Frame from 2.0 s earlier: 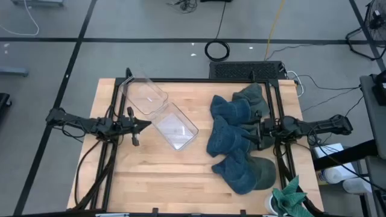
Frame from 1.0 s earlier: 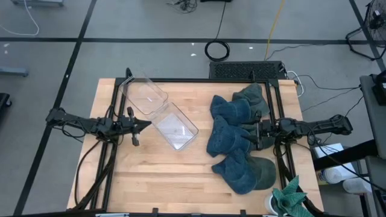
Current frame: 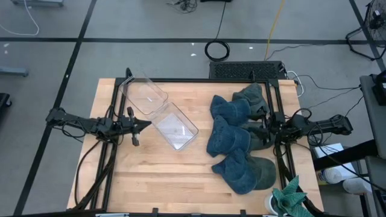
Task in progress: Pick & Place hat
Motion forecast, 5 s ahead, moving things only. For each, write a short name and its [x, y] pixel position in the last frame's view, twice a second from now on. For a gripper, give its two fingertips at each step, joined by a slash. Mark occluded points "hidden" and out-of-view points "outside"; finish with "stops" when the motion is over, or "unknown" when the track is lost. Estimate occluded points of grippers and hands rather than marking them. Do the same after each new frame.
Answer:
robot's right gripper: [245, 130]/[243, 119] [245, 106]/[251, 103] [248, 108]/[257, 107] [238, 110]/[246, 110] [233, 111]/[239, 111] [233, 117]/[238, 117] [235, 117]/[240, 118] [239, 116]/[245, 117] stops

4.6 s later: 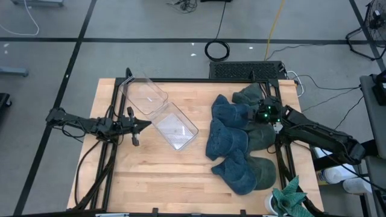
blue denim cap: [231, 112] [231, 112] [231, 112] [231, 112] [231, 112] [231, 112] [231, 112] [231, 112] [231, 112] [230, 110] [228, 103]
robot's right gripper: [241, 115]/[247, 117] [241, 114]/[247, 116] [242, 114]/[247, 116] [242, 114]/[246, 115] [243, 114]/[246, 115] [243, 114]/[246, 115] [243, 115]/[245, 115] [244, 115]/[245, 115] [244, 115]/[245, 115] [243, 113]/[243, 113] [240, 105]/[240, 105]

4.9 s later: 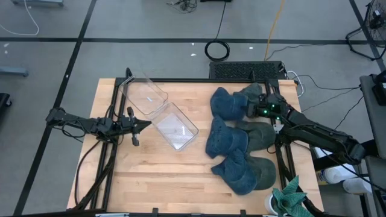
blue denim cap: [229, 104] [227, 100] [225, 96] [223, 92] [219, 91] [215, 96] [213, 102] [212, 105] [210, 105] stops
robot's left gripper: [152, 123]/[152, 123] [152, 123]/[152, 124] [152, 123]/[152, 123] [152, 123]/[152, 123] [152, 123]/[152, 123] [152, 123]/[152, 123] [148, 119]/[148, 120] [145, 116]/[145, 117] [145, 109]/[145, 110] [156, 112]/[156, 116] [175, 109]/[176, 114]
robot's right gripper: [241, 106]/[241, 106] [240, 102]/[240, 102] [240, 99]/[240, 99] [240, 96]/[240, 96] [236, 97]/[236, 97] [233, 105]/[233, 105] [233, 110]/[233, 110] [233, 113]/[233, 112] [233, 112]/[233, 112] [229, 111]/[229, 111] [228, 112]/[228, 112]

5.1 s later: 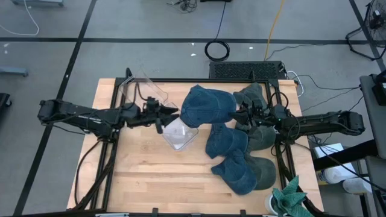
blue denim cap: [208, 106] [208, 106] [209, 107] [208, 108] [208, 110] [207, 112] [180, 120] [150, 92] [143, 90] [146, 95] [146, 97]
robot's left gripper: [178, 109]/[180, 115] [186, 111]/[186, 118] [185, 105]/[186, 111] [191, 111]/[191, 117] [191, 112]/[191, 115] [190, 116]/[190, 116] [181, 112]/[181, 113] [149, 85]/[150, 86] [145, 83]/[145, 84] [154, 86]/[153, 87] [154, 91]/[153, 92]

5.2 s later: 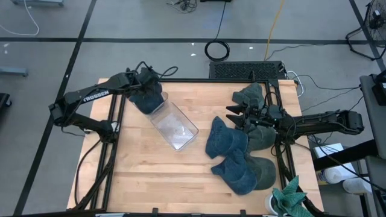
robot's left gripper: [150, 86]/[150, 87] [142, 71]/[142, 78] [136, 64]/[138, 76] [142, 84]/[142, 85] [136, 96]/[137, 96] [137, 90]/[137, 91] [144, 99]/[144, 99] [145, 107]/[145, 107] [144, 99]/[144, 100] [154, 88]/[156, 94] [155, 89]/[158, 101]
robot's right gripper: [226, 114]/[226, 107] [226, 114]/[226, 107] [226, 114]/[226, 107] [226, 115]/[226, 108] [226, 114]/[226, 107] [226, 114]/[226, 107] [226, 114]/[226, 107] [226, 114]/[226, 107] [226, 114]/[226, 107] [226, 115]/[226, 108] [222, 128]/[222, 119]

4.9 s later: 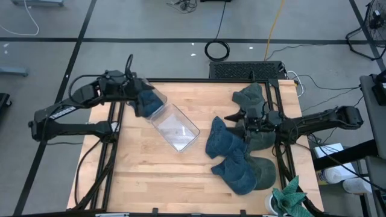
robot's left gripper: [154, 88]/[157, 100] [157, 89]/[159, 102] [158, 92]/[160, 104] [165, 105]/[163, 117] stops
robot's right gripper: [225, 127]/[224, 118] [220, 137]/[223, 127] [223, 138]/[227, 128] [225, 141]/[228, 131] [223, 142]/[227, 131] stops

